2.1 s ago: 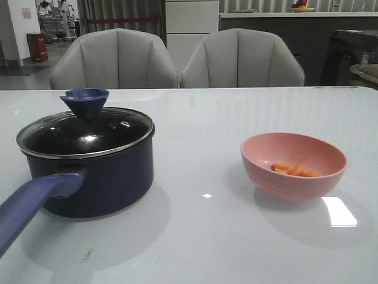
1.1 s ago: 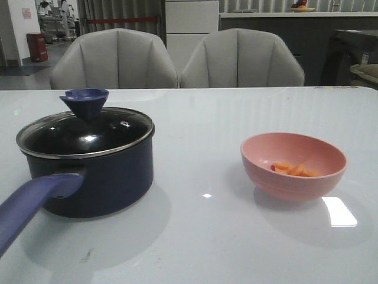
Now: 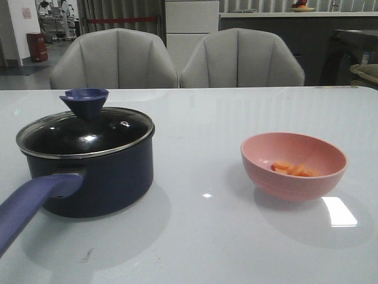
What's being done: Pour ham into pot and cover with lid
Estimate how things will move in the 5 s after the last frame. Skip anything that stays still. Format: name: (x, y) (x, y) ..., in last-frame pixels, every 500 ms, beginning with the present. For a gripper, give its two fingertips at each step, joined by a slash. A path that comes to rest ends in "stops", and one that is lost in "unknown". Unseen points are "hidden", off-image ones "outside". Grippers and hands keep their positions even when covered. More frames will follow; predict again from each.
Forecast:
glass lid with blue knob: (86, 128) (86, 128) (86, 128) (86, 128) (86, 128) (86, 128) (86, 128) (86, 128) (73, 121) (51, 109) (30, 97)
left gripper: outside outside outside outside (46, 70)/(103, 68) (67, 96)/(122, 96) (60, 114)/(116, 115) (62, 113)/(115, 114) (48, 105)/(102, 106) (25, 92)/(79, 94) (1, 78)/(56, 82)

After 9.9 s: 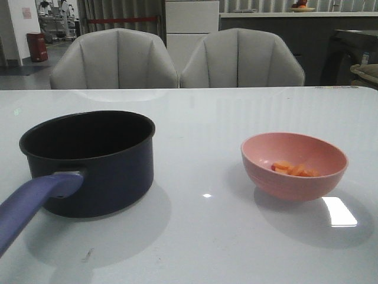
pink bowl: (294, 166) (294, 166) (299, 164) (254, 94) (165, 32) (87, 19) (68, 34) (107, 54) (181, 54) (272, 121) (288, 158)
orange ham slices: (295, 170) (295, 170) (298, 168) (252, 104) (166, 62) (98, 68) (70, 104) hidden hidden hidden hidden
right gripper: outside (341, 135)/(376, 138) (323, 169)/(343, 170) (278, 95)/(296, 96) (193, 22)/(210, 24) (101, 27)/(120, 28) (74, 54)/(93, 56) (108, 56)/(129, 57) (211, 55)/(230, 56) (298, 121)/(317, 119) (307, 145)/(330, 142)

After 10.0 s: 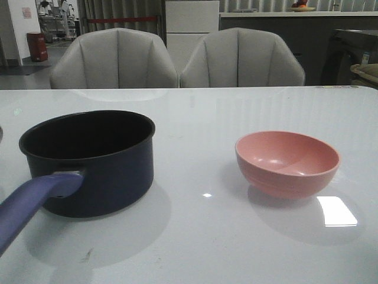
glass lid with blue knob: (1, 134) (25, 83) (67, 104) (83, 115) (83, 119) (77, 117) (77, 112) (71, 121) (72, 127) stops
dark blue pot with long handle: (81, 169) (81, 169) (81, 169) (79, 169) (76, 170) (74, 170) (74, 170) (70, 172) stops
left gripper: outside (0, 64)/(47, 63) (43, 86)/(90, 86) (60, 98)/(107, 99) (60, 103)/(107, 104) (55, 100)/(102, 101) (53, 93)/(102, 94) (48, 102)/(97, 103) (44, 98)/(100, 100) outside outside

